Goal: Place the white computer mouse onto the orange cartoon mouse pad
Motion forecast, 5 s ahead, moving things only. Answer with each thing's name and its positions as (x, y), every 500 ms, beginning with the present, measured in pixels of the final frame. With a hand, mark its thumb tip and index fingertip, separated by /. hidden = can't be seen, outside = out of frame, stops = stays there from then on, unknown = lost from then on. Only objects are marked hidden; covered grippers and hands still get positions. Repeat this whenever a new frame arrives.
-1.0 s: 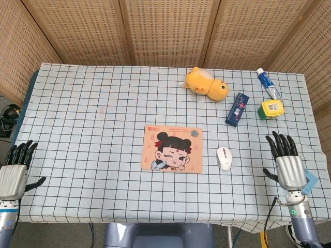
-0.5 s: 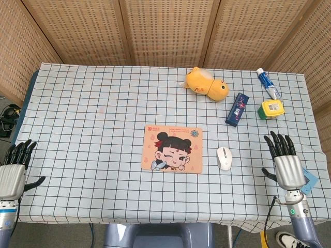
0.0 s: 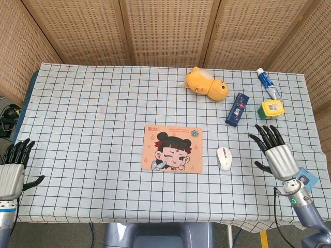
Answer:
white computer mouse: (224, 158) (224, 158) (224, 158) (224, 158) (224, 158) (224, 158) (226, 159) (220, 153) (205, 146) (187, 146) (179, 147)
right robot hand: (255, 162)/(249, 135) (242, 164)/(224, 147) (235, 165)/(217, 152) (233, 165)/(213, 151) (231, 164)/(212, 152) (229, 165)/(214, 157) (230, 165)/(215, 159) (223, 161)/(209, 155) (208, 155)/(195, 151) (190, 154)/(176, 153) (181, 156)/(167, 154)

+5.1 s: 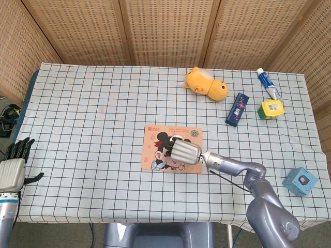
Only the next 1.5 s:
right robot hand: (180, 156)/(166, 154) (179, 157)/(164, 156) (176, 159)/(153, 149) (190, 150)/(170, 133)

